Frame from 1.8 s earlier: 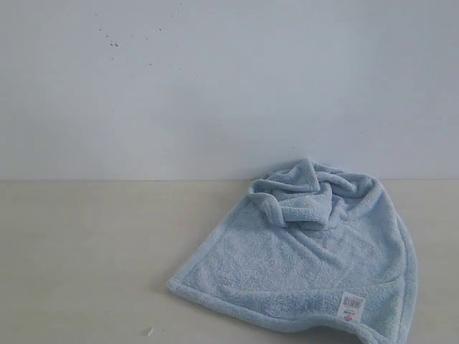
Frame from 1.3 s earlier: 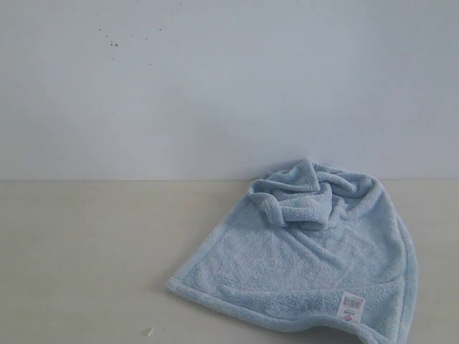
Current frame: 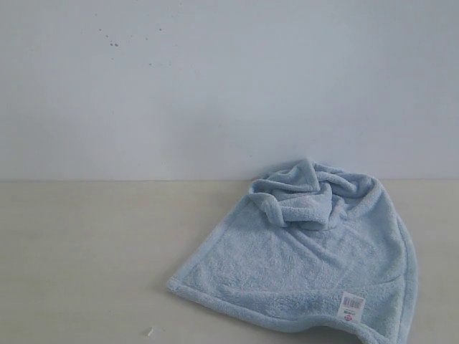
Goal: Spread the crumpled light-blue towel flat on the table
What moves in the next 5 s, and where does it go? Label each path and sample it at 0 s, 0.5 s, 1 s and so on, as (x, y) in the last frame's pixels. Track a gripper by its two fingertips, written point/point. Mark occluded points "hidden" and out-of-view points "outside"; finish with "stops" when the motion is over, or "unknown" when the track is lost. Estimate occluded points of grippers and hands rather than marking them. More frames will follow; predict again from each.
light-blue towel: (316, 254) (316, 254) (316, 254) (316, 254) (316, 254) (316, 256) (310, 264) (306, 281) (305, 298) (305, 306) (305, 308)
robot's left gripper: outside outside (18, 298)/(19, 300) (177, 275)/(187, 278) (205, 251)/(207, 252) (202, 281)/(204, 282) (197, 306)/(199, 307) (190, 310)/(192, 311) (170, 325)/(172, 326) (174, 314)/(176, 315) (181, 304)/(183, 305)
robot's right gripper: outside outside outside (355, 272)/(357, 272) (339, 276)/(341, 276) (340, 287)/(342, 287) (349, 326)/(350, 325) outside outside outside (353, 285)/(355, 285)

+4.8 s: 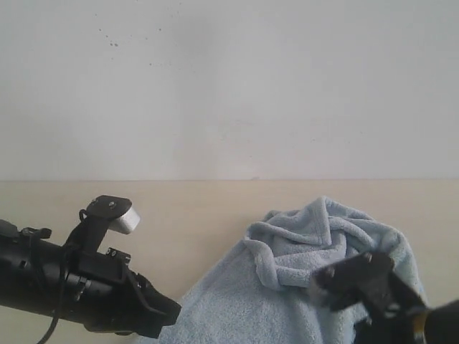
light-blue towel: (305, 308) (305, 308) (305, 308) (305, 308) (305, 308) (305, 308) (305, 308) (308, 301) (310, 300) (295, 295) (280, 291)
robot's left gripper: (176, 314)/(178, 316) (184, 298)/(186, 299) (185, 298)/(187, 299) (185, 298)/(187, 299) (185, 298)/(187, 299) (185, 298)/(187, 299) (185, 298)/(187, 299) (149, 288)/(173, 313) (133, 337)/outside outside outside
robot's right gripper: outside (334, 218)/(368, 217) (290, 225)/(322, 229) (297, 232)/(328, 230) (298, 235)/(328, 234) (297, 244)/(326, 242) (302, 238)/(304, 239) (371, 183)/(373, 183) (384, 180)/(386, 180) (383, 178)/(385, 178) (398, 155)/(401, 155)

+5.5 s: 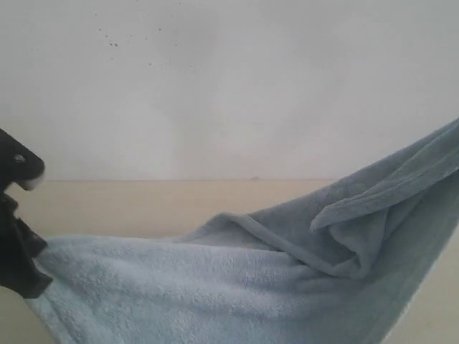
light-blue towel: (265, 287) (235, 306) (215, 337) (215, 337) (215, 337) (215, 337) (215, 337) (215, 337) (251, 316) (258, 289) (241, 254)
robot's left gripper: (35, 245)/(38, 247) outside outside outside outside outside outside outside outside outside outside
robot's right gripper: outside outside (349, 217)/(379, 197) (287, 273)/(296, 231) (259, 312)/(259, 266) (260, 333)/(254, 286) outside/(253, 304) (249, 311)/(249, 309) (341, 176)/(342, 175) outside outside

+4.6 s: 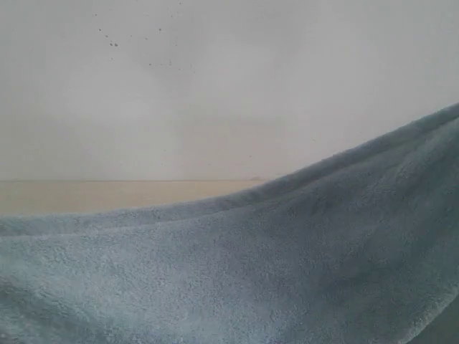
light-blue towel: (258, 283) (237, 247) (231, 298) (231, 299) (233, 292) (231, 299) stops
robot's left gripper: outside outside outside (4, 179)/(7, 182) (20, 178)/(42, 189) outside/(24, 167) outside/(11, 251) outside/(16, 298) (12, 341)/(15, 342) outside outside
robot's right gripper: outside outside outside outside (406, 161)/(434, 145) (457, 166)/outside outside outside outside outside outside

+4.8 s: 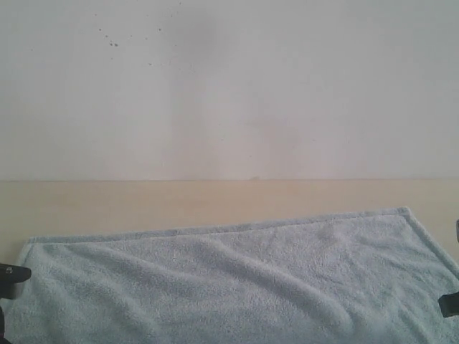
robot's left gripper: outside outside outside outside (37, 243)/(40, 244) (50, 259)/(52, 260) (49, 245)/(51, 246) (43, 169)/(45, 169) (4, 140)/(7, 140) outside outside
robot's right gripper: outside outside outside outside (408, 215)/(409, 214) (397, 231)/(397, 231) (421, 233)/(422, 233) (428, 157)/(428, 157) outside outside outside

